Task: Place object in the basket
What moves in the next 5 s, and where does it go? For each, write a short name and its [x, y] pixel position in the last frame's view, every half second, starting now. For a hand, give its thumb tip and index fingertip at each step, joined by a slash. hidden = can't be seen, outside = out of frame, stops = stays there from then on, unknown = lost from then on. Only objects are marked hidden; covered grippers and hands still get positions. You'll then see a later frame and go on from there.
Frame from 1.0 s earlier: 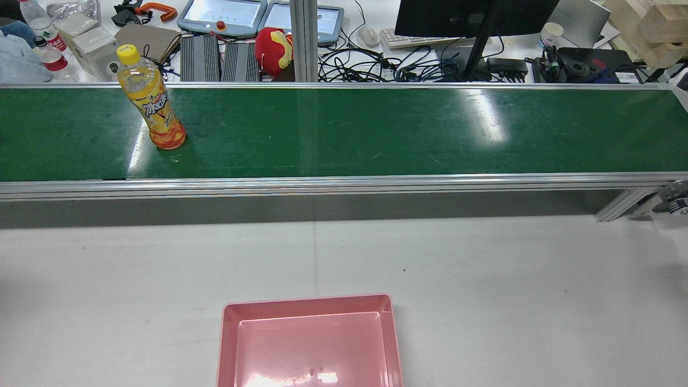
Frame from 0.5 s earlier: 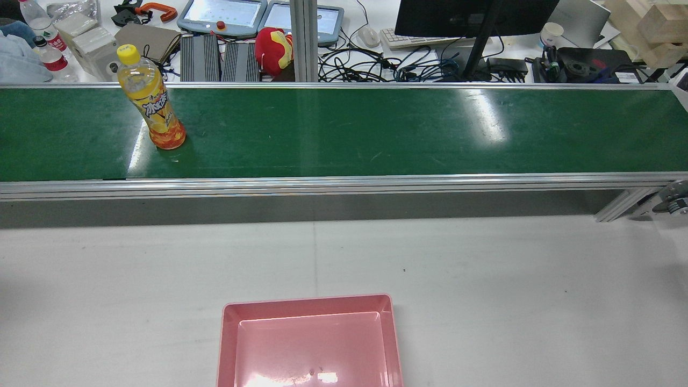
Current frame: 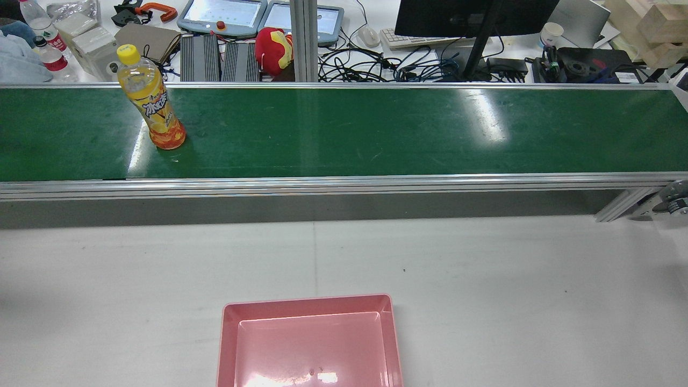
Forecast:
yellow-capped drink bottle: [152, 99] [152, 99] [152, 99] [152, 99] [152, 99] [151, 99] [151, 99] [154, 105] [168, 126] [181, 147] [210, 196]
five-fingered robot hand: outside [14, 118]/[28, 32] [63, 131]/[76, 48] [122, 138]/[132, 59] [142, 129]/[153, 53] [156, 122]/[164, 55] [170, 115]/[176, 57] [184, 115]/[189, 66] [199, 136]/[209, 92] [213, 156]/[228, 119] [247, 212]/[262, 167]

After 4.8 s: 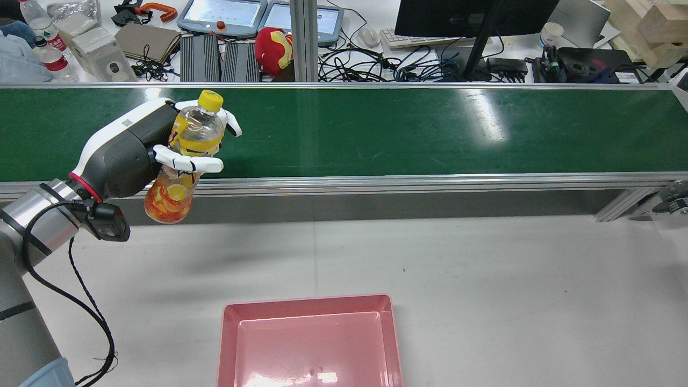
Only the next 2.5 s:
yellow-capped drink bottle: [188, 158] [237, 243] [285, 319] [319, 350] [332, 351] [341, 352]
five-fingered robot hand: [221, 167]/[239, 133] [277, 267]/[289, 208] [331, 354]/[338, 276] [363, 382]/[371, 309] [345, 384]/[368, 304] [334, 386]/[367, 301]

